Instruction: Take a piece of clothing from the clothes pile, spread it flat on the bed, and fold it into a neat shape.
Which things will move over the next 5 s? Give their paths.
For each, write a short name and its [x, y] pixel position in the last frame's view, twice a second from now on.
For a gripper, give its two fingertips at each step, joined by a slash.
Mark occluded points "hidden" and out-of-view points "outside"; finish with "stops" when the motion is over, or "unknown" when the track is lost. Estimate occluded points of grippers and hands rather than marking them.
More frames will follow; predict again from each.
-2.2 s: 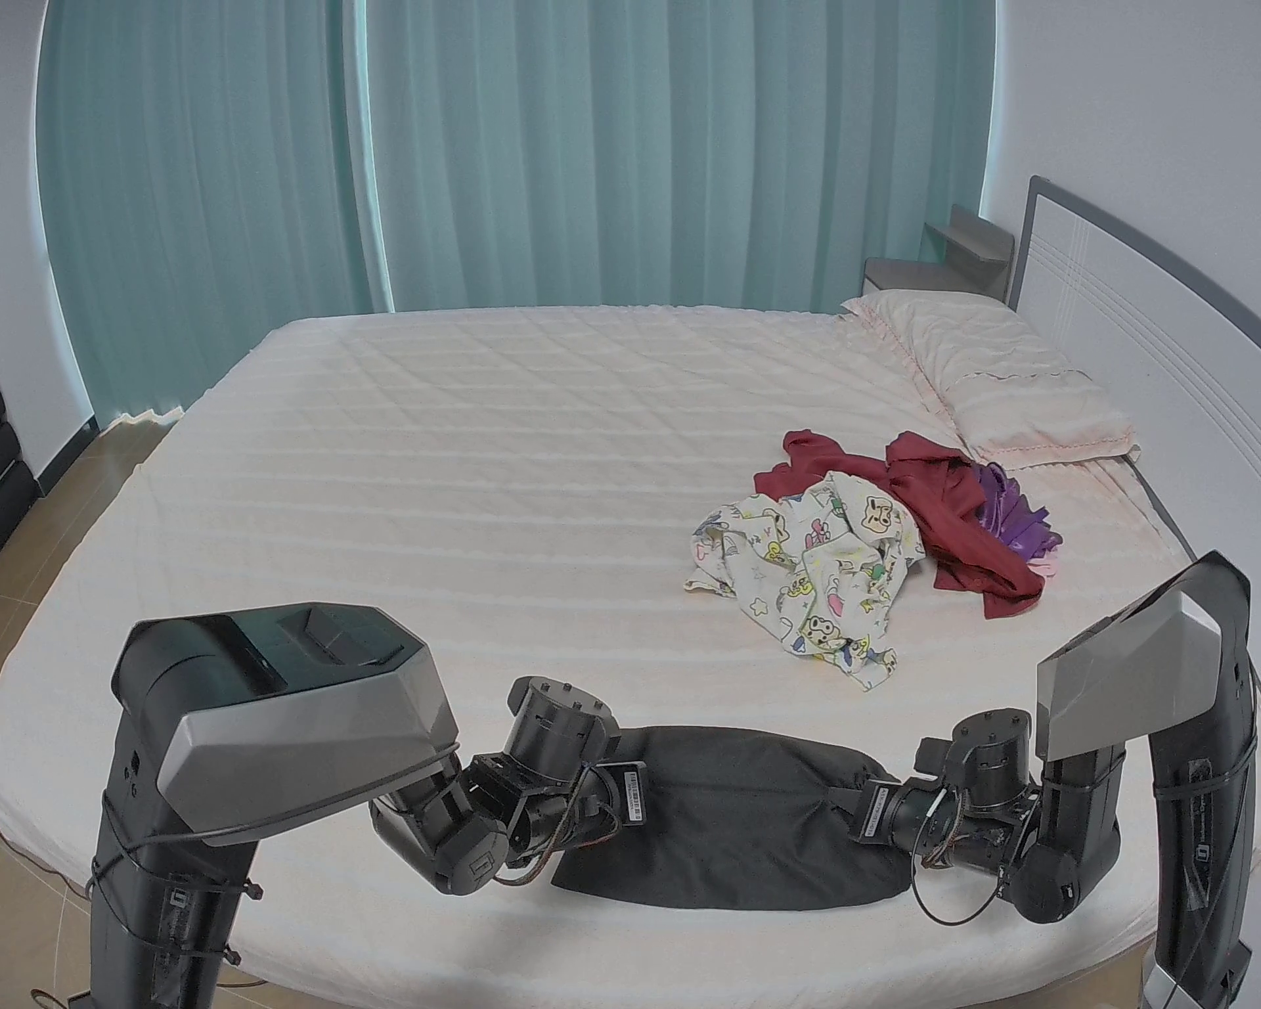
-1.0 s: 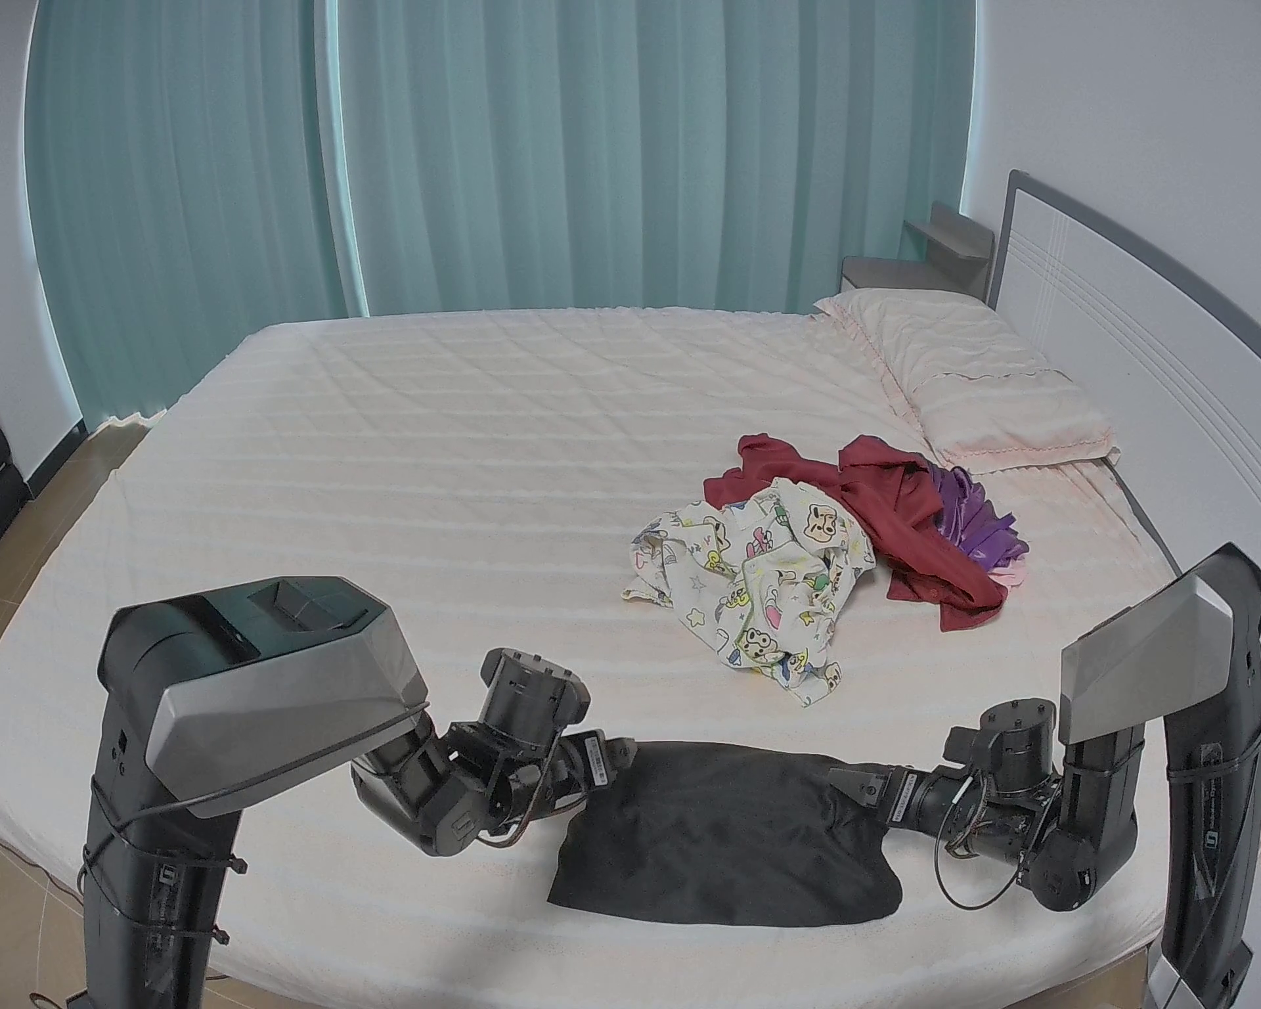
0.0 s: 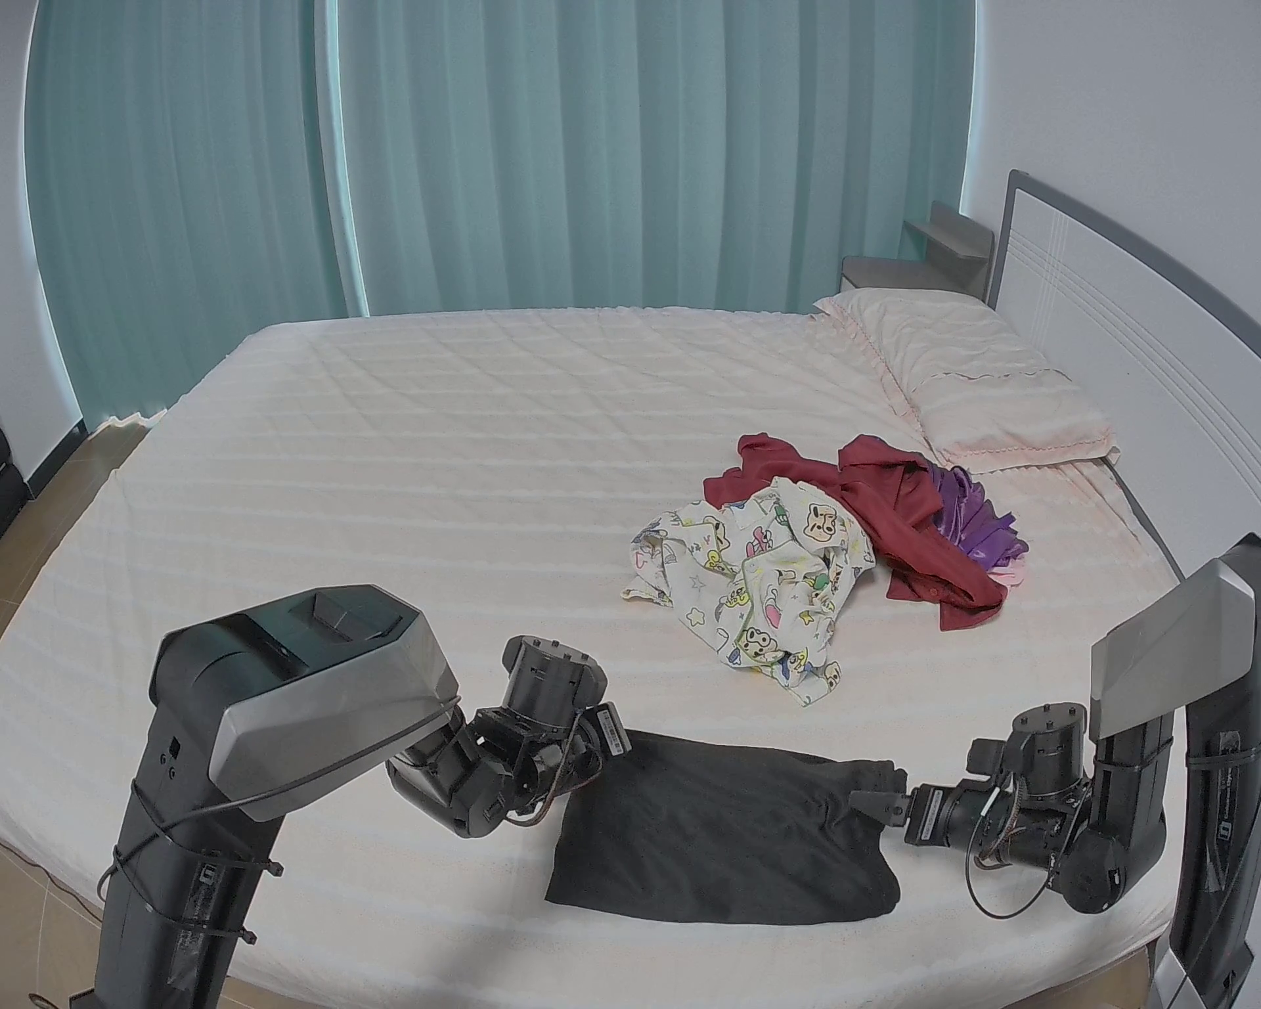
robot's left gripper: [590, 727]/[596, 725] [574, 704]/[580, 702] [571, 713]/[577, 710] [563, 726]/[569, 724] [563, 726]/[569, 724] [563, 726]/[569, 725] [529, 734]/[593, 721] [496, 725]/[578, 700] [519, 783]/[601, 764] [535, 833]/[622, 831] [574, 850]/[579, 850]
robot's right gripper: [855, 797]/[920, 802] [834, 891]/[899, 873] [876, 910]/[880, 909] [878, 901]/[891, 897] [828, 890]/[884, 875] [870, 908]/[874, 907] [853, 918]/[894, 904] [847, 830]/[910, 828] [819, 755]/[877, 774] [807, 746]/[866, 766] [826, 752]/[851, 761]

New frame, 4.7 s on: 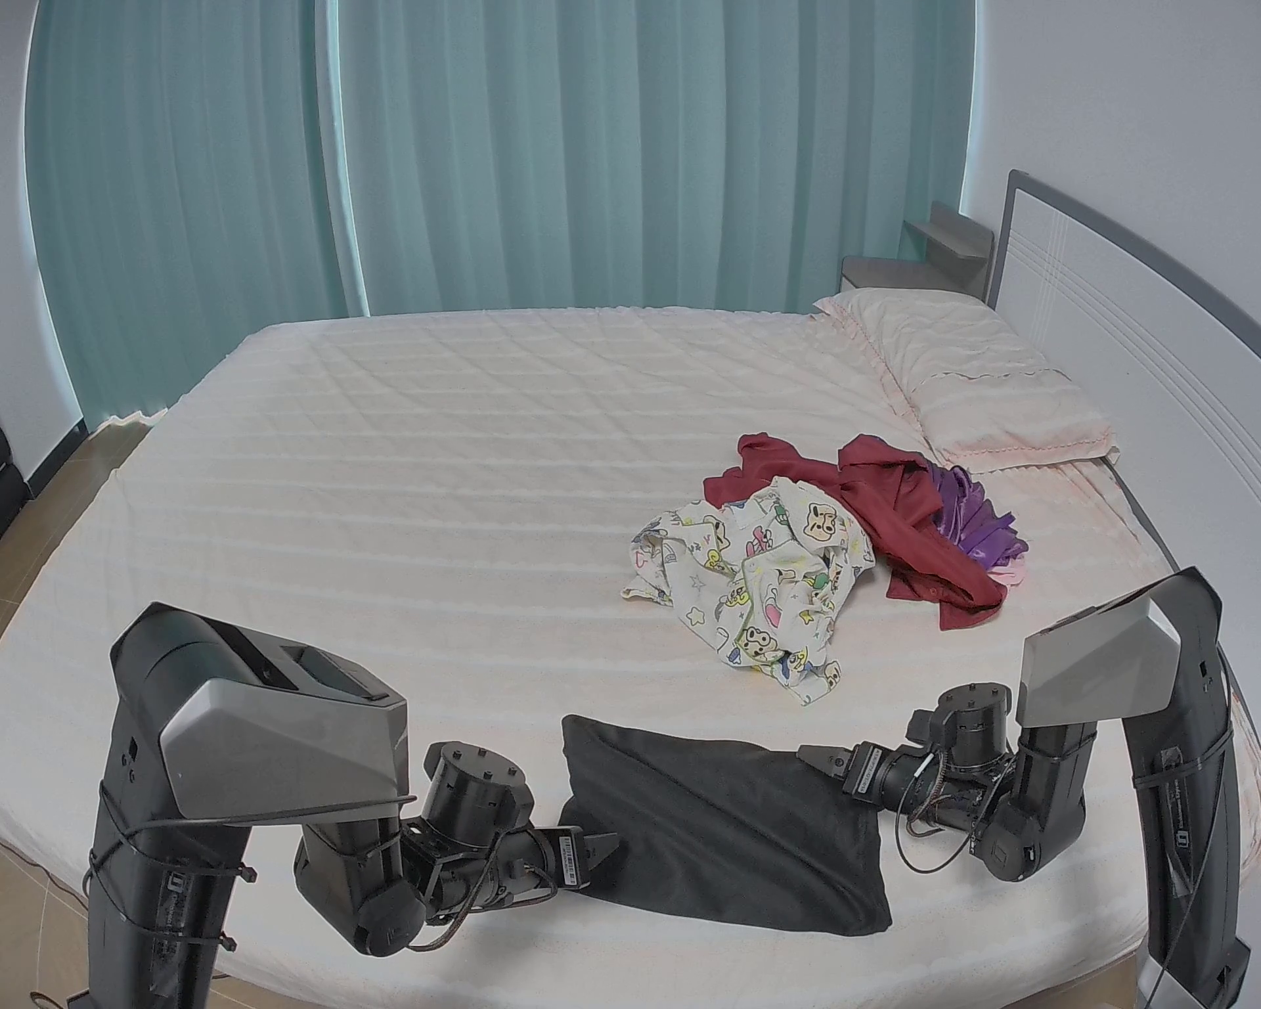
robot's left gripper: [554, 838]/[610, 837] [568, 859]/[573, 859] [564, 861]/[569, 861] [563, 861]/[568, 861] [561, 828]/[566, 827] [611, 754]/[616, 752] [609, 766]/[614, 765] [558, 715]/[570, 710] [357, 707]/[454, 676] [143, 725]/[223, 706] [20, 777]/[83, 764]
robot's right gripper: [804, 748]/[862, 768] [841, 750]/[844, 752] [857, 714]/[861, 716] [869, 717]/[873, 718] [846, 712]/[897, 738] [854, 701]/[912, 731] [860, 696]/[918, 726] [924, 662]/[982, 693] [1050, 594]/[1104, 629] [1163, 642]/[1210, 664] [1207, 798]/[1252, 782]

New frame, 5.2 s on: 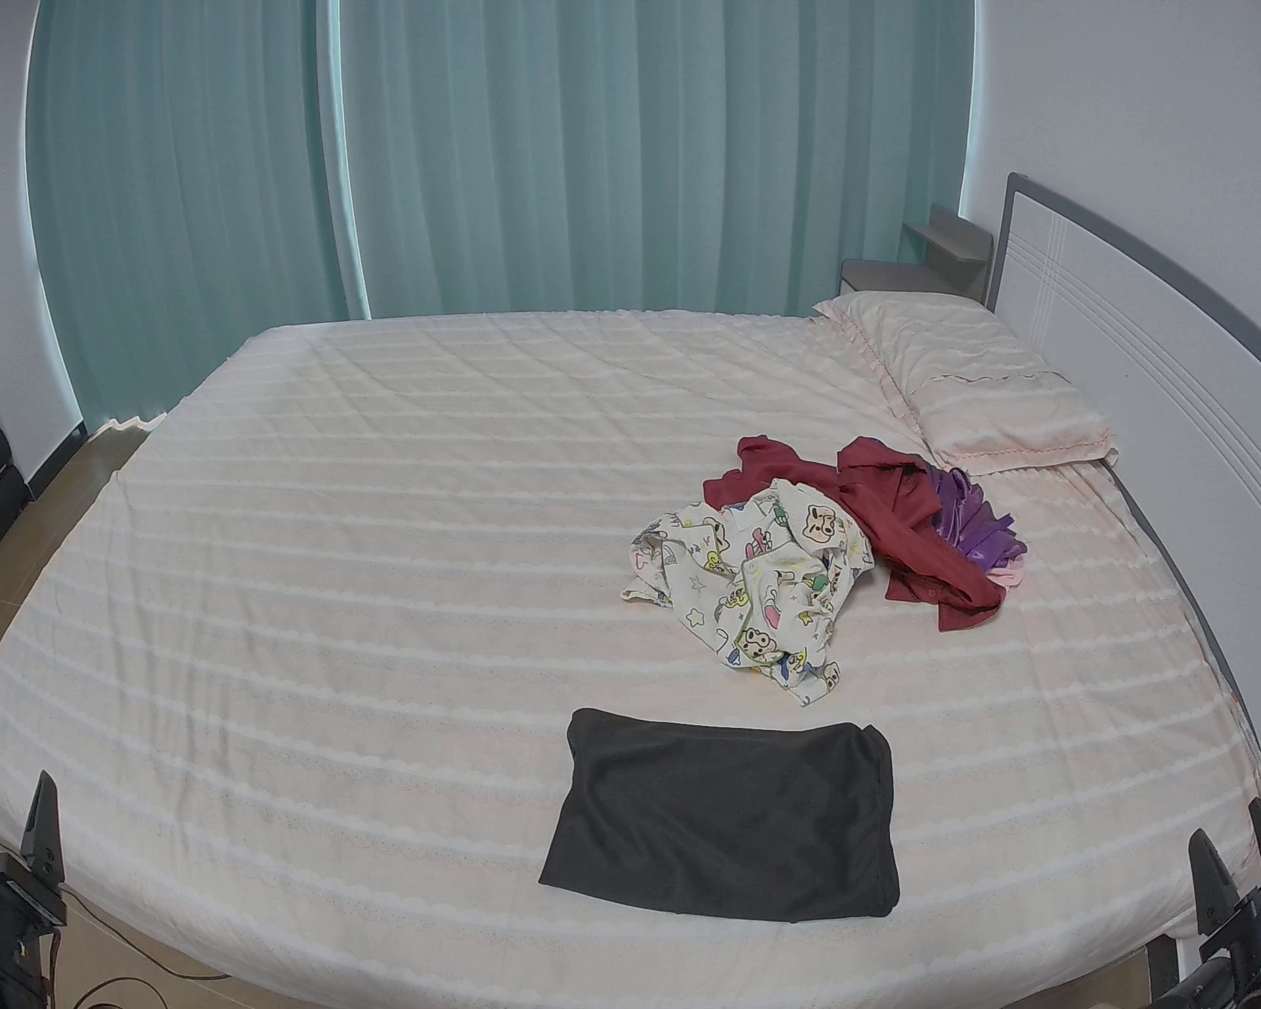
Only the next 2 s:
robot's left gripper: outside/[47, 779] outside/[49, 825] [12, 820]/[97, 848] [39, 827]/[130, 872] [45, 830]/[138, 879]
robot's right gripper: [1200, 829]/[1254, 801] [1227, 818]/outside [1207, 831]/[1259, 812] [1188, 846]/[1260, 795] [1174, 863]/[1249, 796]

